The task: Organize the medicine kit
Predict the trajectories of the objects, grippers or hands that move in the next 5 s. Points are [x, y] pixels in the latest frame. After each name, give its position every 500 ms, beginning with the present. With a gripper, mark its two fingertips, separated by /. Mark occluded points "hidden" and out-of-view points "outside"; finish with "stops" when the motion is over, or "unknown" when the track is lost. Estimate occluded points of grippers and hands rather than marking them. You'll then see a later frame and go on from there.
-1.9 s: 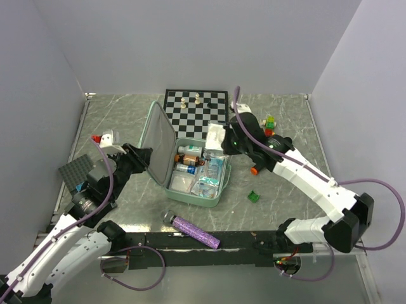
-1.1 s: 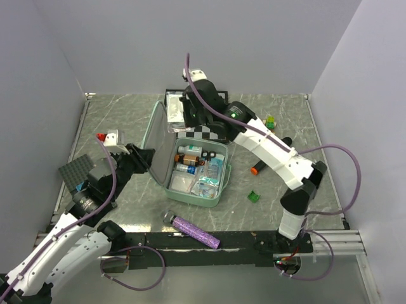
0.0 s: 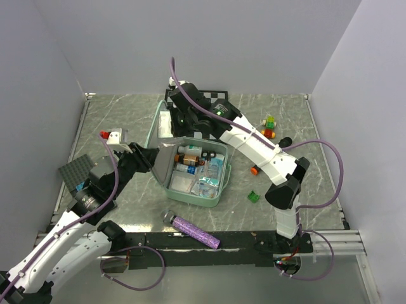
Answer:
mint green medicine case: [187, 161] [187, 161] [187, 161] [190, 163] [193, 164] [197, 168] [197, 169] [197, 170] [202, 166] stops
robot's left gripper: [153, 148]/[158, 148] [153, 148]/[158, 148] [154, 148]/[158, 148] [152, 148]/[157, 148] [155, 148]/[163, 149] [186, 157]/[199, 166] [164, 145]/[182, 143] [166, 168]/[181, 162] [173, 177]/[187, 172] [165, 161]/[181, 157] [160, 142]/[175, 136]
robot's right gripper: [172, 132]/[172, 132] [164, 134]/[164, 134] [158, 141]/[158, 141] [156, 142]/[169, 140] [186, 140]/[200, 137] [228, 162]/[244, 162] [220, 185]/[235, 185] [213, 172]/[227, 173] [211, 158]/[225, 157] [220, 142]/[238, 142] [221, 190]/[237, 191]

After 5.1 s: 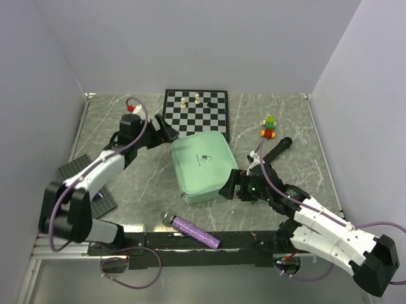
mint green medicine case: [205, 167] [205, 167] [206, 167] [201, 170] [199, 171] [195, 170] [177, 170] stops
robot's left gripper: [163, 139]/[178, 133] [174, 137]/[189, 133] [178, 147]/[188, 145] [168, 175]/[175, 172] [155, 176]/[169, 169] [154, 180]/[169, 172] [140, 172]/[156, 163] [146, 169]/[162, 161] [141, 160]/[159, 153] [159, 160]/[174, 154] [161, 168]/[175, 162]
robot's right gripper: [220, 191]/[236, 193] [212, 187]/[228, 191] [216, 185]/[233, 189] [217, 169]/[235, 169] [216, 159]/[234, 159] [209, 178]/[227, 177] [196, 179]/[214, 177] [208, 190]/[228, 186] [204, 195]/[223, 189] [201, 201]/[220, 192] [219, 193]/[238, 189]

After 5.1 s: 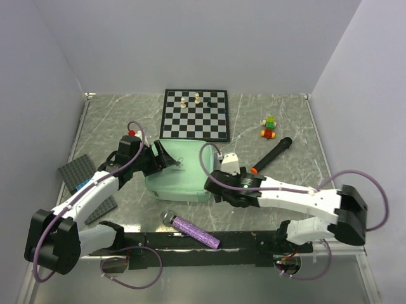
mint green medicine case: [180, 170] [180, 170] [180, 170] [180, 170] [180, 170] [180, 170] [180, 170] [180, 170] [180, 170] [184, 169] [191, 167]
robot's left gripper: [161, 168]/[175, 162] [161, 168]/[175, 162] [160, 169]/[174, 163] [159, 169]/[174, 164] [159, 169]/[173, 164] [157, 172]/[171, 167] [153, 182]/[166, 173] [155, 188]/[165, 177] [150, 199]/[162, 187] [156, 187]/[165, 179] [160, 173]/[160, 173]
robot's right gripper: [220, 192]/[239, 188] [203, 200]/[218, 190] [205, 197]/[213, 191] [208, 199]/[219, 191] [207, 197]/[212, 193] [208, 196]/[209, 195] [208, 197]/[209, 196] [203, 199]/[203, 199] [203, 199]/[204, 199] [203, 199]/[204, 198] [208, 199]/[209, 199]

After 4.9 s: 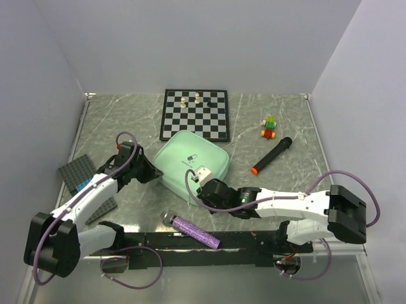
mint green medicine case: [191, 167] [191, 167] [190, 168] [187, 165] [188, 164] [189, 164] [190, 163] [185, 164] [178, 165] stops
robot's left gripper: [160, 174]/[160, 173] [160, 173]/[160, 173] [160, 172]/[161, 172] [156, 151]/[157, 151] [140, 150]/[153, 143] [157, 182]/[167, 177] [164, 177]/[164, 177] [156, 174]/[157, 174] [142, 170]/[142, 169] [145, 171]/[146, 171] [146, 171]/[147, 171]
robot's right gripper: [205, 201]/[205, 200] [220, 187]/[220, 187] [232, 168]/[232, 168] [220, 187]/[220, 187] [214, 191]/[214, 191] [215, 191]/[215, 191] [224, 183]/[224, 183] [217, 177]/[217, 177] [200, 190]/[200, 190] [210, 166]/[210, 166] [214, 150]/[214, 150]

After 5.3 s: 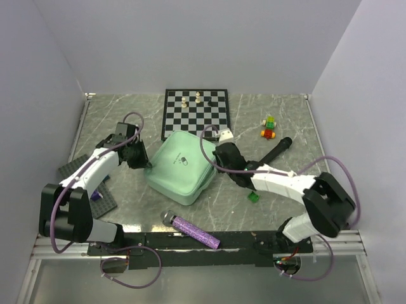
mint green medicine case: [181, 167] [185, 175] [183, 177] [183, 177] [185, 175] [190, 166] [191, 165] stops
robot's left gripper: [147, 166]/[149, 165] [155, 139]/[159, 138] [160, 143]/[171, 140] [183, 198]/[192, 198] [182, 206]/[189, 205] [158, 189]/[167, 186] [162, 194]/[175, 185] [168, 198]/[182, 187] [172, 193]/[178, 188] [175, 187]/[175, 187] [176, 188]/[176, 188]
robot's right gripper: [220, 160]/[220, 160] [223, 186]/[223, 186] [219, 192]/[219, 192] [219, 192]/[219, 192] [219, 193]/[219, 193] [208, 193]/[208, 193] [207, 193]/[207, 193] [204, 193]/[204, 193] [206, 194]/[206, 194] [213, 191]/[213, 191] [214, 190]/[214, 190]

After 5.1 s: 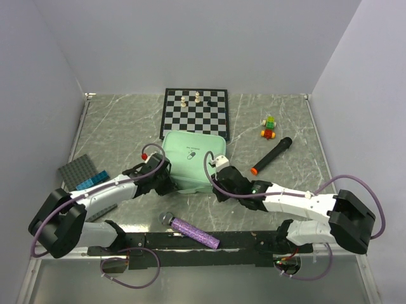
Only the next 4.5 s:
robot's left gripper: [176, 188]/[176, 188] [176, 189]/[176, 189] [176, 188]/[176, 188] [172, 188]/[172, 188] [160, 176]/[160, 176] [161, 172]/[161, 172] [161, 172]/[161, 172] [159, 169]/[159, 169] [157, 168]/[158, 168] [146, 163]/[162, 161]
robot's right gripper: [214, 190]/[214, 190] [220, 188]/[220, 188] [228, 168]/[228, 168] [229, 154]/[229, 154] [227, 180]/[227, 180] [233, 180]/[233, 180] [233, 173]/[233, 173] [231, 174]/[231, 174] [229, 175]/[232, 174] [224, 171]/[240, 165]

